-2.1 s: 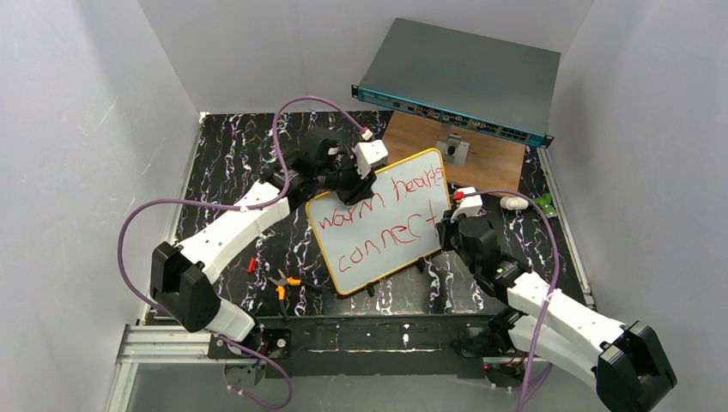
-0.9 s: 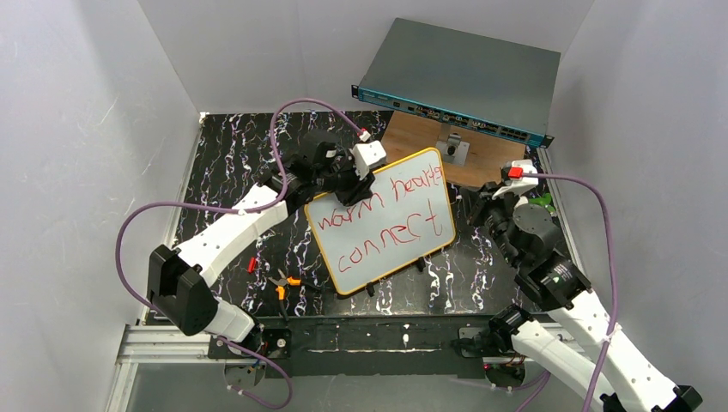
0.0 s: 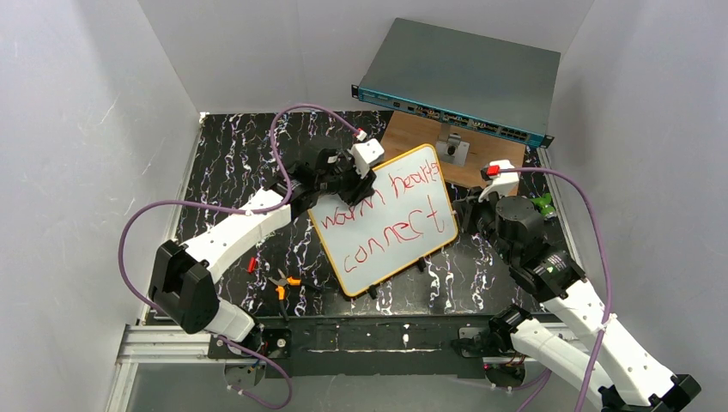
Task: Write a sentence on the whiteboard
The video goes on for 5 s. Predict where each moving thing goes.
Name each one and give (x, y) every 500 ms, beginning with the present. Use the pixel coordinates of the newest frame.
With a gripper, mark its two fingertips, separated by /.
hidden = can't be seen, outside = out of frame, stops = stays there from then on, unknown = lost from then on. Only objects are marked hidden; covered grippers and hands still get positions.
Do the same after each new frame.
white marker pen: (468, 201) (467, 202) (466, 203) (465, 204) (465, 204) (465, 204) (464, 204) (461, 203) (459, 204) (460, 209) (464, 216)
robot's left gripper: (365, 182)/(373, 193) (353, 185)/(365, 201) (347, 187)/(361, 206) (339, 188)/(357, 213) (335, 188)/(354, 217) (335, 178)/(354, 207) (298, 156)/(332, 171) (236, 215)/(274, 217) (229, 245)/(260, 241) (238, 244)/(265, 246) (239, 280)/(260, 287)

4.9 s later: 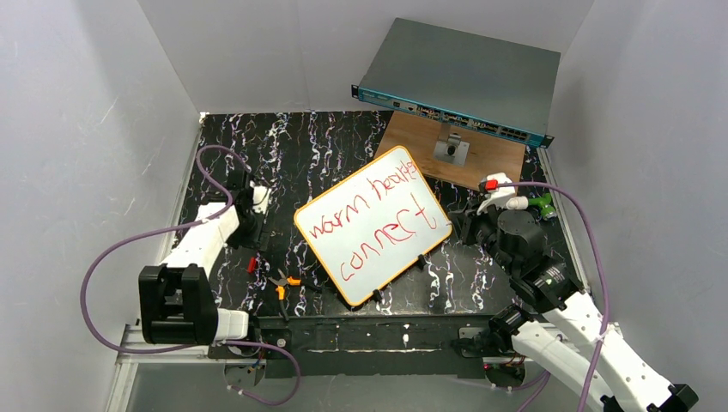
red marker cap: (253, 264) (253, 264) (253, 264) (253, 264) (253, 264) (253, 264) (251, 266) (250, 259) (247, 232) (250, 195) (264, 142)
white marker pen: (462, 214) (465, 218) (465, 220) (466, 222) (467, 224) (468, 225) (469, 226) (468, 226) (466, 223) (460, 210) (446, 176)
robot's left gripper: (238, 247)/(262, 252) (238, 278)/(257, 285) (247, 259)/(261, 263) (241, 268)/(252, 272) (240, 268)/(252, 272) (251, 260)/(261, 263) (252, 262)/(258, 264) (250, 264)/(254, 265) (248, 222)/(252, 223) (242, 167)/(248, 167) (261, 106)/(264, 104)
robot's right gripper: (451, 212)/(453, 212) (453, 215)/(455, 215) (452, 219)/(453, 218) (454, 223)/(456, 222) (454, 223)/(455, 223) (456, 226)/(457, 226) (458, 227)/(460, 226) (457, 228)/(459, 227) (453, 227)/(455, 226) (448, 201)/(450, 201) (435, 157)/(436, 157)

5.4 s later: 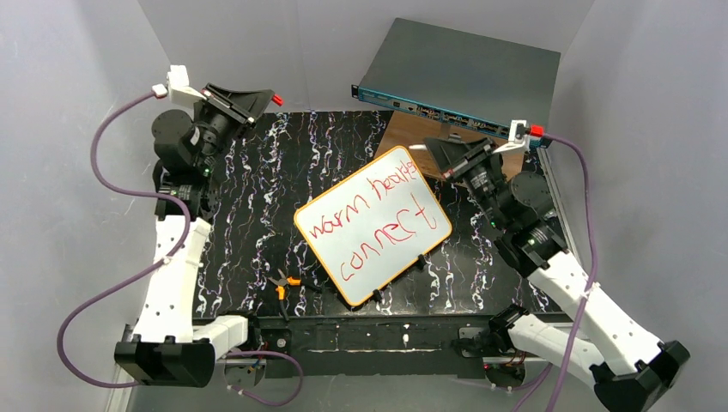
red marker cap: (275, 98) (297, 75) (313, 50) (325, 48) (342, 56) (344, 54) (345, 53) (346, 52) stops
white marker pen: (433, 148) (415, 113) (397, 87) (388, 82) (378, 79) (378, 79) (379, 79) (381, 79) (382, 77) stops
robot's left gripper: (268, 92)/(270, 89) (296, 64)/(297, 62) (308, 43)/(308, 43) (326, 41)/(325, 43) (339, 48)/(338, 50) (340, 47)/(340, 50) (342, 46)/(341, 49) (342, 44)/(341, 46) stops
robot's right gripper: (427, 136)/(428, 137) (408, 81)/(407, 82) (395, 77)/(394, 79) (381, 70)/(380, 72) (373, 70)/(372, 72) stops

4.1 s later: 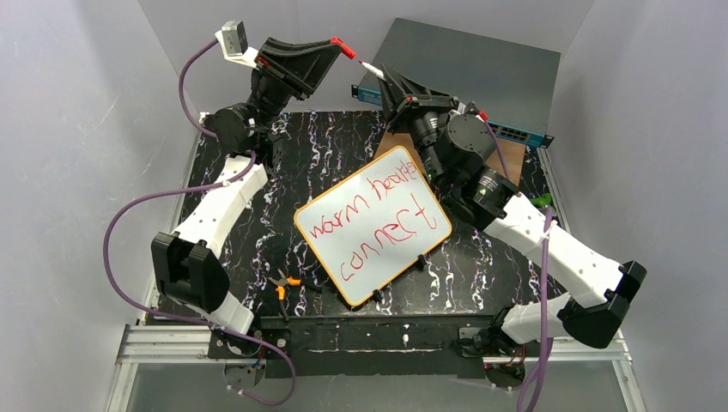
red marker cap: (344, 48) (343, 48) (343, 48) (342, 48) (341, 48) (339, 42) (337, 39) (338, 40) (336, 40) (330, 38) (324, 38)
white marker pen: (382, 76) (381, 74) (379, 71) (377, 69) (375, 67) (376, 67) (377, 67) (373, 66) (366, 61) (358, 56) (352, 54)
robot's left gripper: (340, 41)/(340, 44) (339, 40)/(338, 43) (338, 41)/(338, 43) (339, 41)/(338, 43) (338, 40)/(337, 43) (338, 41)/(338, 43) (333, 33)/(333, 35) (334, 32)/(333, 35) (335, 33)/(334, 35) (331, 34)/(330, 36) (324, 32)/(323, 34)
robot's right gripper: (382, 68)/(381, 70) (379, 69)/(378, 71) (376, 69)/(374, 70) (378, 62)/(376, 64) (373, 62)/(372, 64) (373, 57)/(372, 59) (376, 58)/(375, 60) (375, 60)/(374, 62) (369, 54)/(368, 56) (355, 45)/(353, 47) (340, 37)/(339, 39)

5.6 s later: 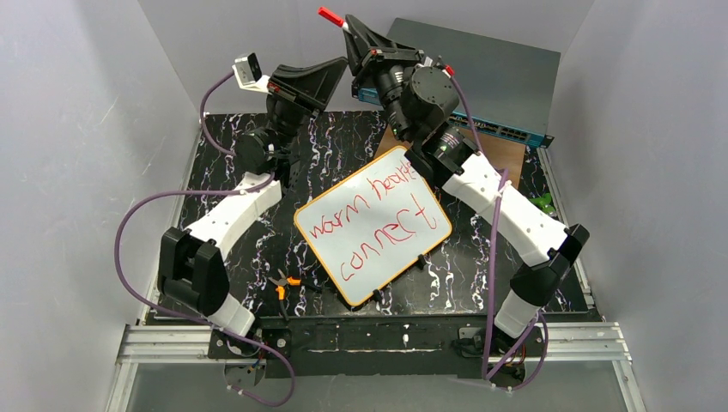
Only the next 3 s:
red marker cap: (331, 16) (352, 30) (391, 61) (444, 155) (452, 213) (443, 243) (433, 271)
white marker pen: (359, 36) (381, 49) (419, 74) (465, 154) (468, 205) (455, 231) (442, 256)
robot's left gripper: (349, 61)/(348, 62) (363, 85)/(363, 90) (314, 95)/(323, 108) (307, 135)/(325, 142) (288, 153)/(315, 157) (272, 162)/(307, 165) (270, 164)/(305, 167)
robot's right gripper: (345, 21)/(344, 23) (337, 32)/(336, 34) (413, 61)/(412, 63) (467, 161)/(468, 162) (460, 245)/(461, 246) (449, 261)/(451, 261) (443, 260)/(461, 268)

